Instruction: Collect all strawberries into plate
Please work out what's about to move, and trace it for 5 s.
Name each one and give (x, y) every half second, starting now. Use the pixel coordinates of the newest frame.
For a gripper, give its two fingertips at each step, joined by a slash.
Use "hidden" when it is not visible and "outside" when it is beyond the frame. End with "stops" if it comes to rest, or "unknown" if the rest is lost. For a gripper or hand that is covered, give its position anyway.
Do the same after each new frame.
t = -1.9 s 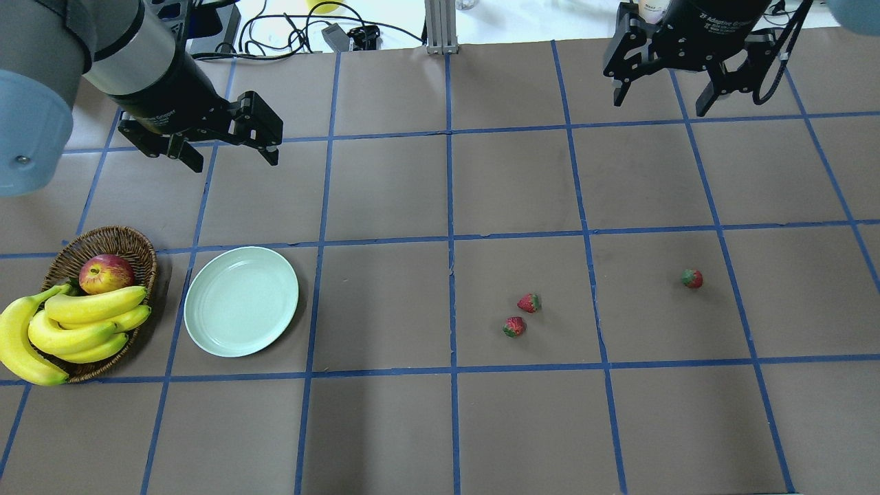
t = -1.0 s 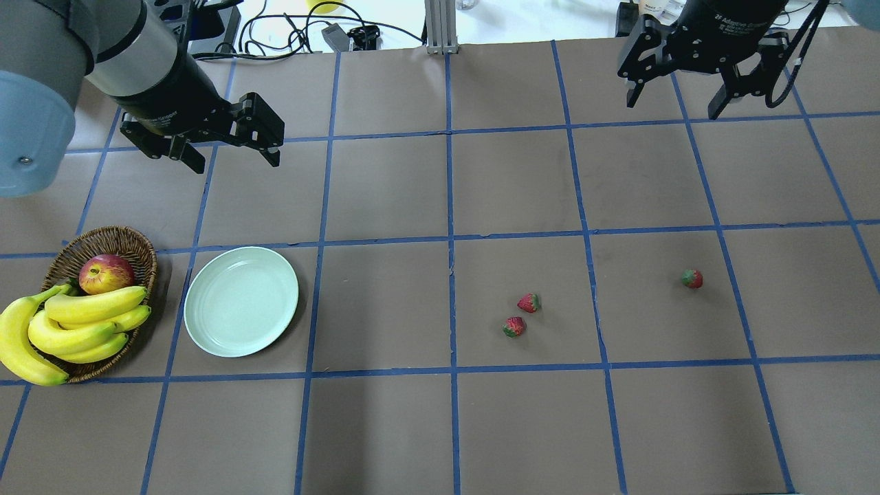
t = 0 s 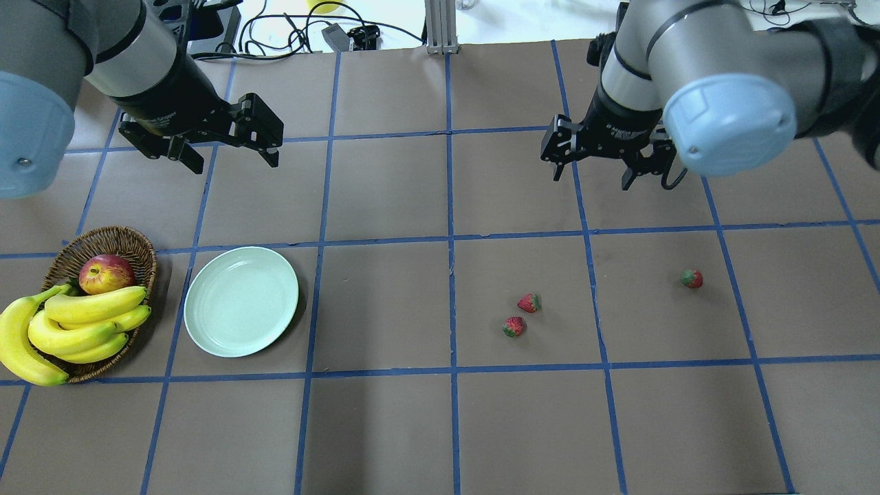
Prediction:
red strawberry: (529, 302) (529, 302) (529, 302) (529, 302) (529, 302) (530, 302) (529, 288) (493, 256) (430, 242) (394, 256) (384, 270)
robot's right gripper: (559, 174)/(622, 183) (527, 249)/(582, 255) (514, 273)/(564, 279) (511, 286)/(560, 292) (513, 307)/(556, 313) (515, 305)/(547, 310) (518, 300)/(538, 303) (491, 255)/(511, 258) (421, 247)/(440, 252) (381, 259)/(399, 265) (376, 273)/(394, 278)

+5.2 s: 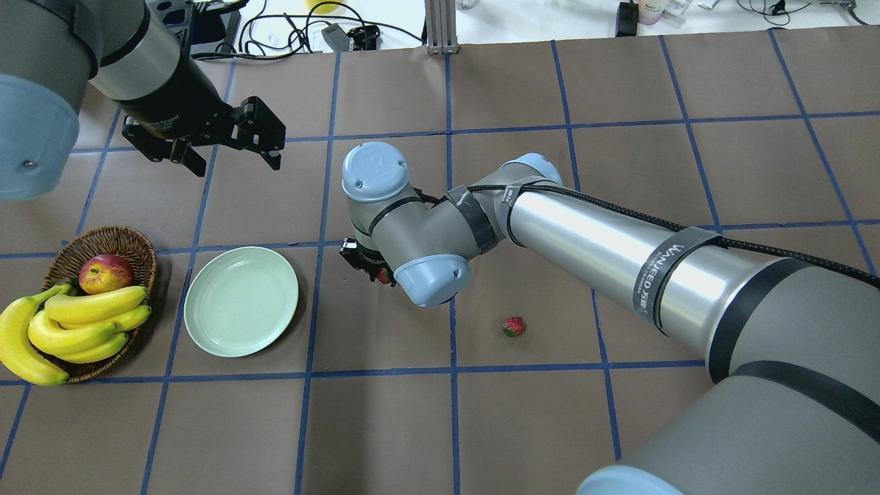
red strawberry: (514, 327) (514, 327) (514, 327) (514, 327) (514, 327) (514, 327) (512, 325) (511, 323) (492, 313) (432, 284) (413, 290)
robot's left gripper: (207, 171)/(275, 163) (204, 173)/(273, 166) (203, 172)/(272, 165) (200, 172)/(270, 165) (198, 173)/(268, 166) (194, 180)/(264, 174) (194, 196)/(263, 189) stops
robot's right gripper: (376, 277)/(394, 282) (376, 280)/(393, 285) (367, 270)/(403, 281) (437, 246)/(492, 255) (505, 283)/(557, 293) (496, 303)/(546, 316) (485, 316)/(531, 330) (496, 322)/(520, 329) (491, 303)/(509, 307) (423, 278)/(442, 280) (401, 294)/(420, 292)

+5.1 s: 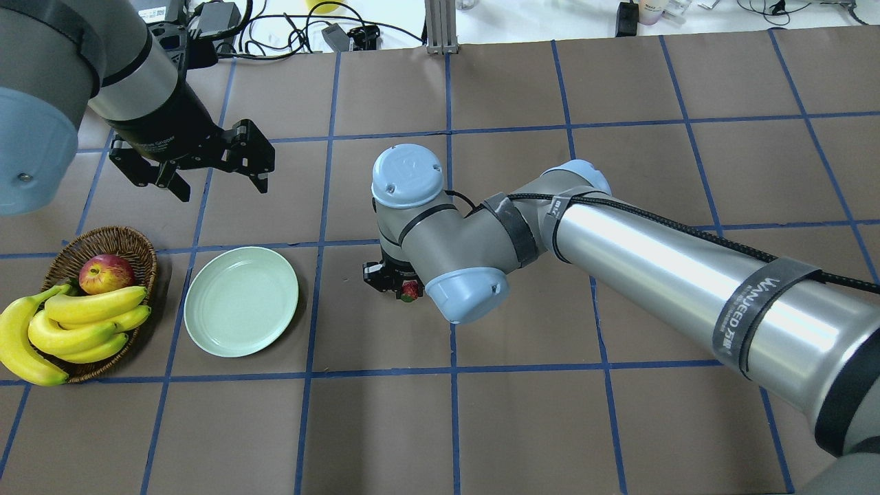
red strawberry: hidden hidden hidden (692, 279) (692, 279) (692, 279) (692, 279) (693, 279) (679, 259) (613, 243) (505, 247)
robot's left gripper: (192, 196)/(262, 187) (192, 200)/(263, 191) (193, 205)/(264, 196) (195, 210)/(266, 200) (195, 214)/(266, 204) stops
robot's right gripper: (400, 294)/(419, 292) (397, 298)/(424, 295) (419, 256)/(471, 254) (540, 199)/(593, 201) (650, 199)/(704, 200) (674, 259)/(727, 266) (670, 283)/(718, 289) (673, 281)/(713, 285) (680, 273)/(700, 274) (598, 225)/(619, 226) (459, 229)/(479, 229)

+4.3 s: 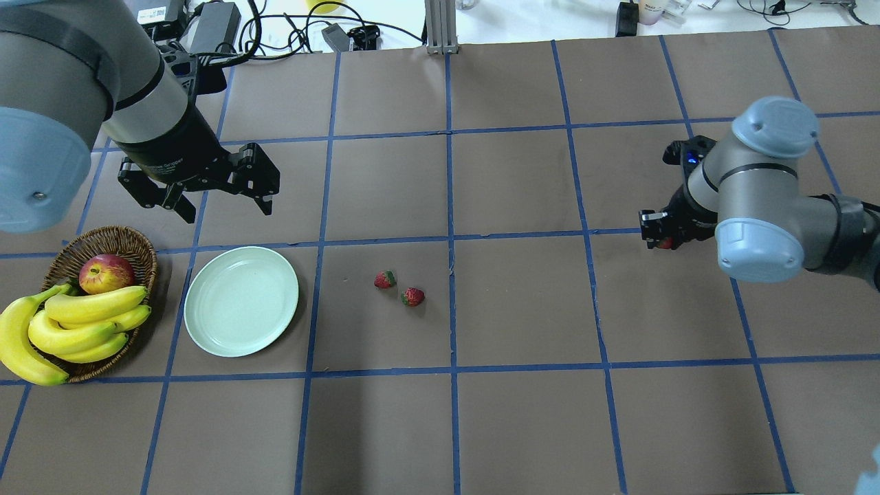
red strawberry: (664, 241) (556, 245) (447, 250) hidden hidden hidden (370, 313) stops
robot's left gripper: (197, 218)/(267, 209) (196, 218)/(266, 209) (193, 217)/(263, 208) (193, 217)/(263, 208) (192, 218)/(262, 209) (193, 217)/(263, 209) (192, 216)/(262, 207) (194, 210)/(261, 200) (229, 229)/(290, 218) (280, 263)/(336, 256) (313, 292)/(365, 290)
robot's right gripper: (653, 246)/(673, 247) (522, 222)/(542, 223) (416, 241)/(436, 242) (367, 266)/(387, 269) (360, 291)/(379, 294) (351, 292)/(392, 299) (410, 245)/(467, 249) (553, 165)/(617, 163) (637, 140)/(712, 132) (666, 123)/(741, 117) (673, 119)/(749, 114)

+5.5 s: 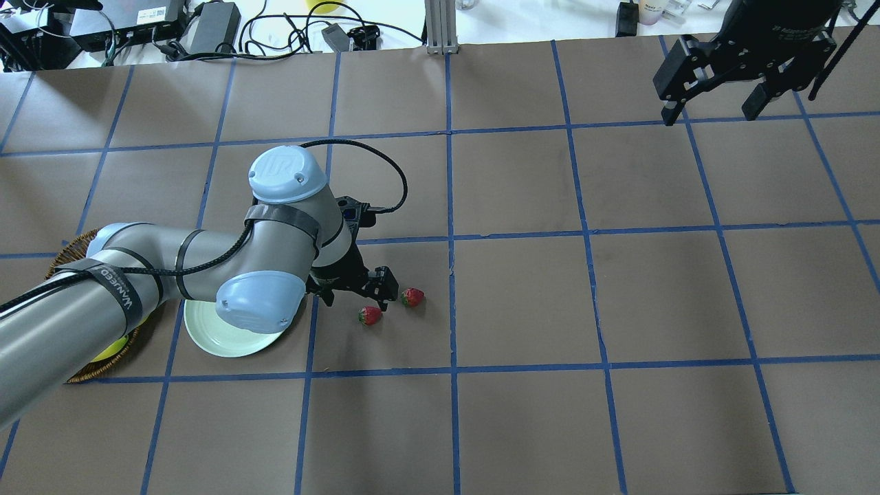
red strawberry: (370, 315) (370, 315) (360, 300) (348, 284) (337, 267) (295, 274) (248, 283) (231, 289) (258, 290) (280, 292) (281, 292)
robot's left gripper: (333, 301)/(383, 305) (344, 306)/(390, 310) (354, 311)/(383, 316) (361, 309)/(377, 312) (336, 270)/(354, 272) (256, 254)/(275, 254) (217, 277)/(236, 274) (208, 296)/(226, 293) (188, 276)/(234, 268) (202, 230)/(256, 226) (259, 227)/(313, 218)

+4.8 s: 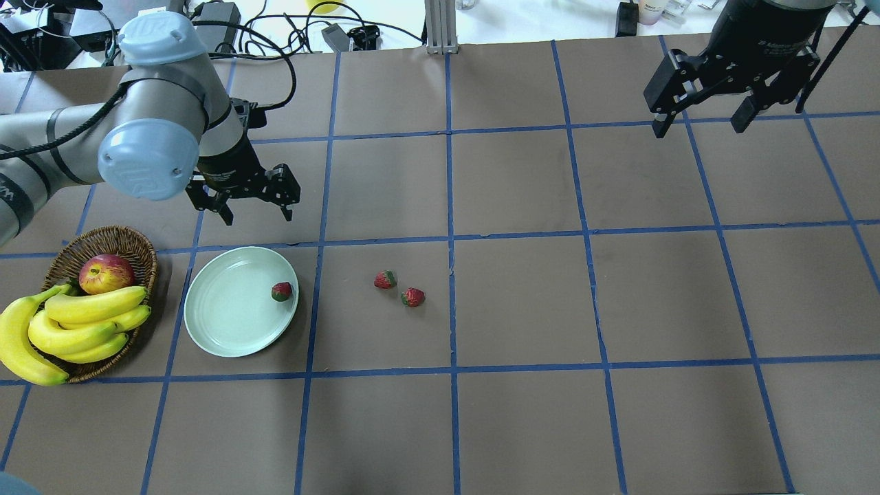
red strawberry: (385, 281) (385, 281) (385, 281) (385, 281) (385, 281) (340, 248) (267, 237) (225, 273) (221, 289) stops
robot's left gripper: (233, 222)/(288, 217) (300, 243)/(352, 229) (348, 270)/(393, 250) (364, 282)/(402, 262) (377, 280)/(393, 272) (351, 251)/(368, 243) (257, 236)/(275, 233) (215, 274)/(235, 272) (203, 275)/(250, 269) (242, 244)/(295, 238) (325, 256)/(377, 250)

